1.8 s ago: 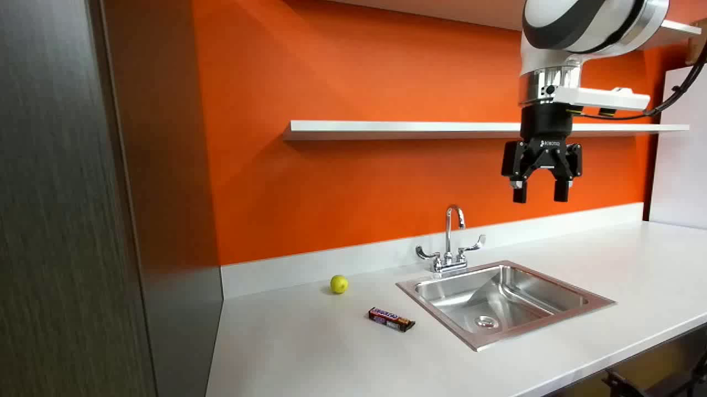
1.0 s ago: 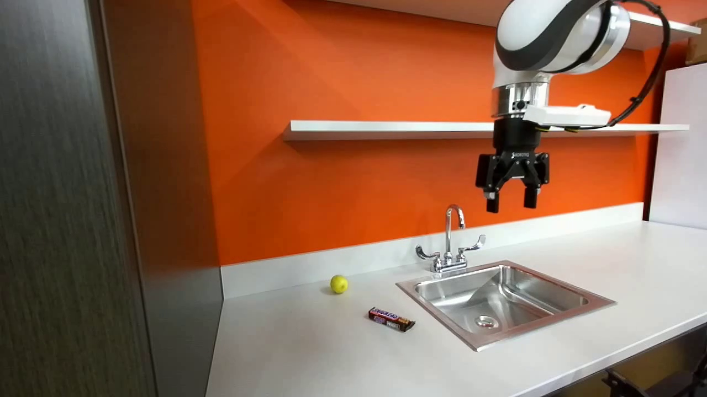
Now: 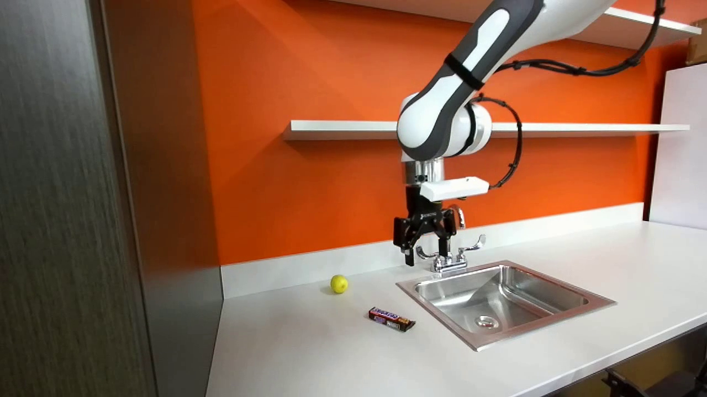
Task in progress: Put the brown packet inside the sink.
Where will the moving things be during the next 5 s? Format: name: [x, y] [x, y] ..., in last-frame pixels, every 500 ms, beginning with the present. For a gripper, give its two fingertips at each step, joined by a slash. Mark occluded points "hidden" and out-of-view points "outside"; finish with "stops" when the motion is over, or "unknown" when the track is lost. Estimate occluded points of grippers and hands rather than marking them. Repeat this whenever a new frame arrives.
gripper: [442, 255]/[413, 264] [424, 271]/[396, 280] [418, 288]/[390, 298] [413, 300]/[385, 311] [413, 301]/[385, 312] [409, 307]/[384, 320] [405, 305]/[381, 318] [403, 300]/[380, 314] [399, 303]/[377, 316] [400, 306]/[378, 318] [403, 307]/[382, 321]

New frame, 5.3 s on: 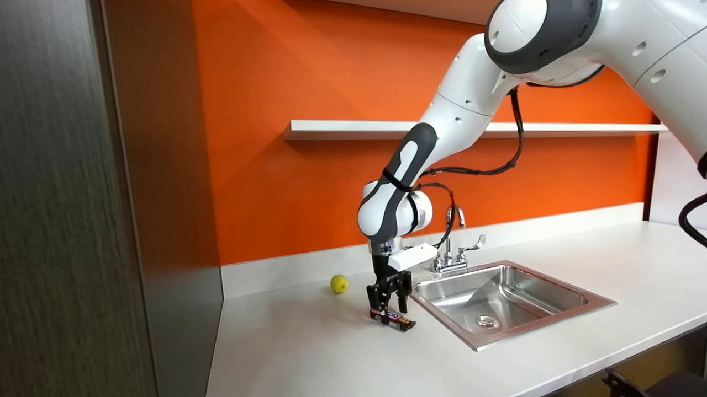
brown Snickers packet: [392, 320] [395, 317] [397, 314] [405, 302] [427, 292] [451, 290] [462, 301] [465, 314] [465, 322] stops
gripper: [402, 312]/[386, 322] [396, 317]/[391, 321] [397, 314]/[393, 317] [404, 302]/[399, 305] [427, 293]/[421, 294] [458, 289]/[452, 289] [468, 301]/[461, 301] [467, 316]/[461, 316] [469, 327]/[463, 328] [475, 321]/[456, 322] [481, 310]/[454, 311]

